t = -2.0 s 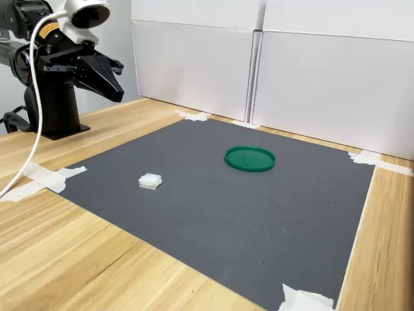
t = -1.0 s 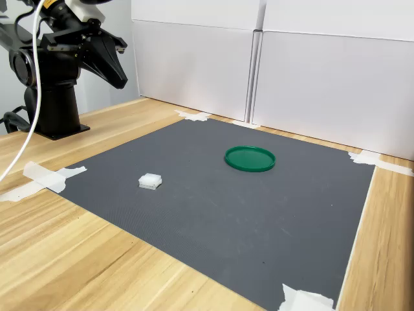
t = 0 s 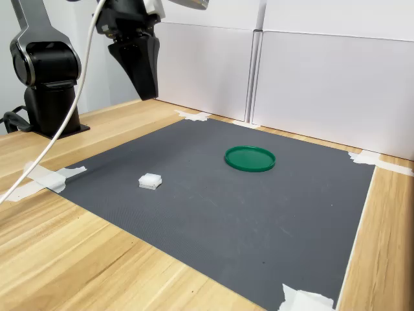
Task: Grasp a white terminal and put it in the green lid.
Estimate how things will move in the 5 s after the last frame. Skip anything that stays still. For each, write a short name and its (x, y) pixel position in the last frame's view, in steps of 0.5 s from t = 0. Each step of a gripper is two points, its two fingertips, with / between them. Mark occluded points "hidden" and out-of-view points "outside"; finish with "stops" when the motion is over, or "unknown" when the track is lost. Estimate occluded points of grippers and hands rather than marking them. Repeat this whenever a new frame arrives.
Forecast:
gripper: (150, 99)/(150, 99) (141, 129)/(141, 129) (141, 116)/(143, 118) (138, 115)/(135, 128) (147, 117)/(137, 133) (147, 140)/(137, 162) (150, 148)/(138, 171) (158, 156)/(150, 178) (160, 154)/(151, 177) (163, 158)/(155, 183) (167, 138)/(161, 161)

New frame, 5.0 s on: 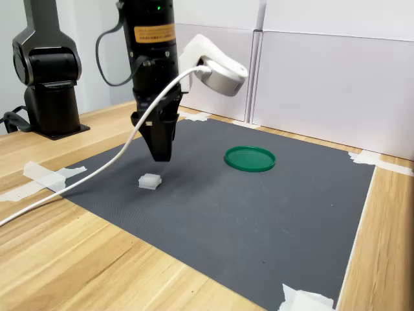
gripper: (167, 138)/(161, 161) (141, 136)/(134, 160) (138, 157)/(135, 185) (146, 170)/(146, 197) (145, 173)/(143, 200) (146, 144)/(148, 164) (138, 147)/(137, 167) (147, 162)/(148, 185) (152, 162)/(150, 184) (152, 168)/(149, 190) (150, 175)/(148, 188)

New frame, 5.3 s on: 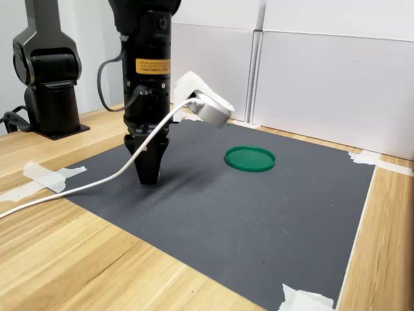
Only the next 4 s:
white terminal block: (149, 178) (184, 130) (227, 118) (242, 137) (244, 146) (245, 155) stops
gripper: (149, 172)/(148, 181) (188, 118)/(190, 125) (226, 113)/(235, 117) (240, 140)/(250, 146) (240, 142)/(255, 150) (263, 106)/(285, 108) outside outside (122, 40)/(122, 40)

